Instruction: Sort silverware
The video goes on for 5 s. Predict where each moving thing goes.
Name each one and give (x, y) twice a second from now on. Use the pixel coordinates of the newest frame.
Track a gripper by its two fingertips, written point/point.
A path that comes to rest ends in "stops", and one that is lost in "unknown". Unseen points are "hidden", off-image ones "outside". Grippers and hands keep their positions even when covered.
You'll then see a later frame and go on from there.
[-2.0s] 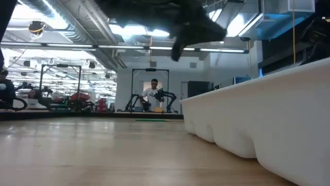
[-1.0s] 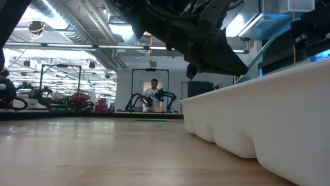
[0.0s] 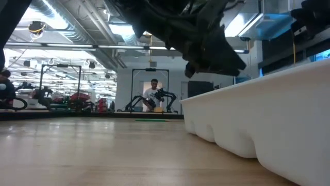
robot's left gripper: (239, 74)/(244, 69) (225, 69)/(230, 64) (187, 98)/(190, 97) (163, 109)/(165, 109) (164, 112)/(164, 113) (164, 117)/(165, 118) (161, 124)/(162, 124) (160, 125)/(160, 125) (167, 114)/(167, 114) (173, 112)/(173, 112) (168, 118)/(169, 118)
robot's right gripper: outside/(298, 7) (277, 27)/(271, 33) (269, 45)/(264, 50) (271, 35)/(266, 41) (278, 27)/(273, 33) (278, 31)/(273, 36) (278, 32)/(273, 37) (278, 32)/(273, 37) (279, 34)/(273, 39) stops

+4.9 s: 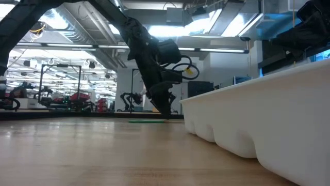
green-handled knife: (165, 122) (165, 122) (166, 121) (167, 120) (175, 112) (205, 89) (233, 61) (247, 73) hidden hidden hidden
robot's left gripper: (168, 118)/(169, 118) (163, 123)/(164, 124) (159, 125)/(159, 125) (162, 124)/(162, 124) (172, 118)/(172, 117) (194, 95)/(194, 93) (228, 64)/(228, 61) (239, 76)/(240, 74) (241, 98)/(243, 95) (228, 72)/(231, 61) (147, 2)/outside
robot's right gripper: (279, 35)/(274, 40) (279, 35)/(274, 40) (279, 35)/(274, 40) (278, 35)/(274, 40) (278, 35)/(274, 41) (278, 36)/(273, 41) (274, 38)/(271, 43) (274, 38)/(271, 43) (275, 41)/(271, 46) (275, 41)/(271, 46) (277, 45)/(273, 50)

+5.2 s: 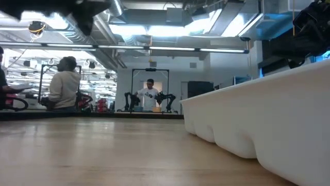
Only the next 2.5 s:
robot's left gripper: (114, 4)/outside (83, 12)/(76, 3) (84, 36)/(79, 31) (84, 43)/(80, 38) stops
robot's right gripper: (276, 45)/(272, 50) (275, 49)/(272, 53) (275, 48)/(271, 53) (270, 54)/(268, 57) stops

